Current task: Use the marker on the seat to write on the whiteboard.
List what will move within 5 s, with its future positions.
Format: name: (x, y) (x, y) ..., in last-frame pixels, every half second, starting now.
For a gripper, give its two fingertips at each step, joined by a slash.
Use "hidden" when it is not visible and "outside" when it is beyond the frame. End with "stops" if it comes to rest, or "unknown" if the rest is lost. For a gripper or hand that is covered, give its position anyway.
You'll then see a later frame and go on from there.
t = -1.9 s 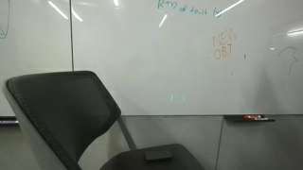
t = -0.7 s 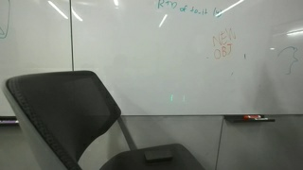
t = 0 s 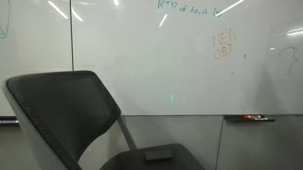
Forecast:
gripper: outside outside outside outside (268, 89)/(270, 95) (246, 104)/(253, 113) (226, 112)/(230, 124) (223, 120)/(225, 133) (213, 131)/(219, 146) (207, 136)/(216, 151) (201, 135)/(210, 150)

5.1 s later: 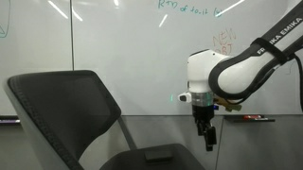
gripper: (201, 135)/(209, 150) (200, 133)/(208, 146) (200, 133)/(208, 146) (200, 133)/(208, 146) (200, 133)/(208, 146) (200, 136)/(208, 150) (194, 147)/(197, 164) (192, 150)/(186, 167) (199, 158)/outside (192, 166)/outside outside

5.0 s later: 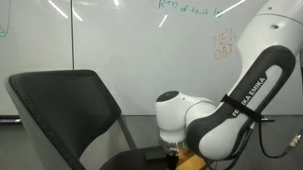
green marker with white end: hidden hidden hidden hidden hidden (182, 139) (181, 124) (180, 102) (179, 94) (177, 93) (175, 93)
gripper: outside outside outside outside outside (181, 149)/(177, 150) (180, 122)/(176, 123) (178, 97)/(175, 98) (179, 91)/(176, 92) (175, 91)/(173, 92) (173, 90)/(170, 91)

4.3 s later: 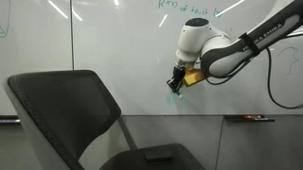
green marker with white end: (178, 94) (176, 93) (173, 92) (171, 92) (173, 91) (174, 91) (178, 91) (186, 90) (186, 88) (187, 85) (184, 81)
gripper: (177, 90)/(174, 92) (174, 91)/(171, 92) (172, 89)/(169, 90) (171, 88)/(168, 90) (170, 84)/(167, 85) (170, 83)/(168, 85) (177, 90)/(175, 92) (185, 88)/(184, 90) (187, 87)/(186, 89) (186, 84)/(184, 86) (185, 81)/(183, 83)

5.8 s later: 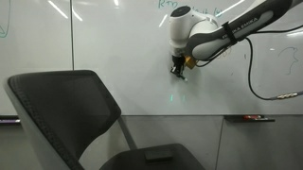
green marker with white end: (181, 76) (181, 83) (184, 87) (183, 93) (179, 98) (177, 96) (177, 98) (177, 99) (177, 99) (180, 98) (185, 95)
gripper: (181, 74)/(179, 76) (181, 81)/(179, 83) (184, 85)/(182, 87) (184, 91)/(182, 93) (178, 97)/(177, 99) (176, 94)/(175, 96) (176, 98)/(174, 100) (177, 98)/(176, 100) (177, 97)/(175, 100) (180, 97)/(178, 99) (185, 93)/(184, 95)

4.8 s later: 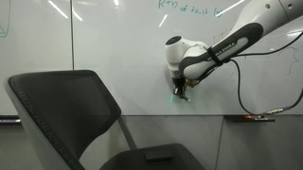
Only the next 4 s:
green marker with white end: (183, 97) (187, 91) (188, 90) (191, 100) (195, 116) (195, 135) (192, 154) hidden hidden
gripper: (183, 95)/(182, 98) (187, 89)/(186, 92) (188, 87)/(186, 89) (190, 94)/(188, 96) (194, 113)/(193, 116) (192, 130)/(191, 133) (189, 152)/(187, 155) outside outside

